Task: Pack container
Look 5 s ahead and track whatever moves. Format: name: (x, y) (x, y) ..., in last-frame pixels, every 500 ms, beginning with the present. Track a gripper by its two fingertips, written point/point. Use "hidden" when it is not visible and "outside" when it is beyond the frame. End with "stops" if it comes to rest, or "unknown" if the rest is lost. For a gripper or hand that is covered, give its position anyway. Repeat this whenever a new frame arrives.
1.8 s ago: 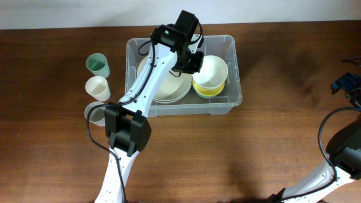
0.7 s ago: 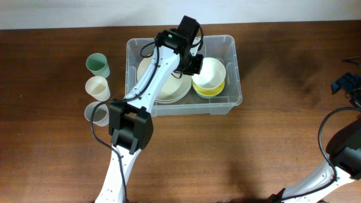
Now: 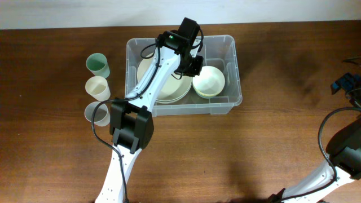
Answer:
green cup: (98, 65) (98, 65) hidden (98, 65) (98, 65) (98, 65) (98, 65) (98, 65) (94, 64) (81, 41) (125, 35)
robot's left gripper: (193, 73)/(196, 73) (184, 59)/(196, 61) (105, 32)/(137, 31) (52, 62)/(80, 50) (63, 68)/(89, 57) (69, 72)/(93, 61) (74, 73)/(93, 64) (78, 72)/(91, 66) (85, 66)/(85, 66) (59, 37)/(59, 37) (121, 35)/(122, 35)

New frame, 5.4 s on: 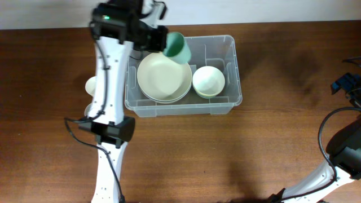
green cup: (177, 48) (191, 75) (191, 84) (192, 92) (192, 99) stops
cream cup: (98, 89) (98, 89) (98, 89) (98, 89) (98, 89) (98, 89) (98, 89) (98, 89) (98, 89) (98, 89) (93, 75)
robot's left gripper: (168, 48)/(168, 48) (182, 71)/(182, 71) (188, 85)/(188, 85) (188, 89)/(188, 89) (185, 86)/(188, 87) (178, 73)/(187, 76) (91, 40)/(124, 41) (58, 82)/(89, 71) (68, 97)/(93, 84) (75, 102)/(99, 90) (86, 94)/(88, 93)

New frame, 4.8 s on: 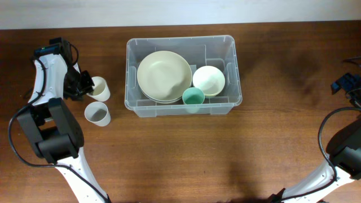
cream cup: (98, 89) (87, 54) (103, 32) (182, 61) (191, 87) (192, 94) (194, 97) stops
robot's left gripper: (85, 98)/(92, 95) (65, 67)/(65, 67) (101, 28)/(101, 28) (180, 69)/(180, 69) (183, 83)/(183, 83) (179, 85)/(187, 88) (162, 62)/(188, 70) (92, 49)/(126, 46) (69, 104)/(99, 91) (76, 132)/(101, 116) (86, 131)/(98, 123)

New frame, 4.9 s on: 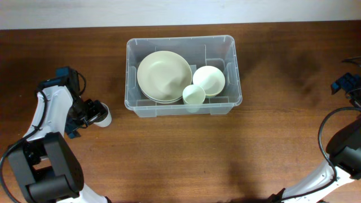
grey cup: (99, 114) (105, 96) (118, 32) (200, 74) (198, 86) (194, 94) stops
robot's left gripper: (81, 135)/(103, 119) (89, 115)/(89, 115) (105, 33)/(105, 33) (194, 73)/(194, 73) (187, 85)/(188, 85) (170, 87)/(193, 93) (146, 64)/(174, 69) (52, 68)/(89, 56) (87, 99)/(119, 92) (92, 111)/(123, 106) (95, 104)/(127, 107)

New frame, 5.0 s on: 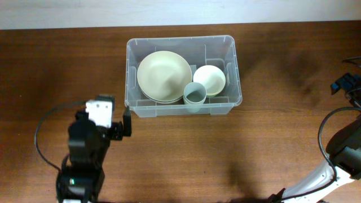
robot's left gripper: (95, 105)/(127, 108) (91, 122)/(124, 124) (89, 127)/(122, 128) stops
robot's right gripper: (335, 94)/(356, 115) (335, 94)/(356, 115) (335, 94)/(356, 115) (335, 94)/(356, 115) (335, 94)/(356, 115) (335, 94)/(356, 115) (337, 66)/(359, 88) (297, 61)/(325, 78) (274, 107)/(305, 115) (271, 117)/(302, 123) (261, 119)/(291, 121)

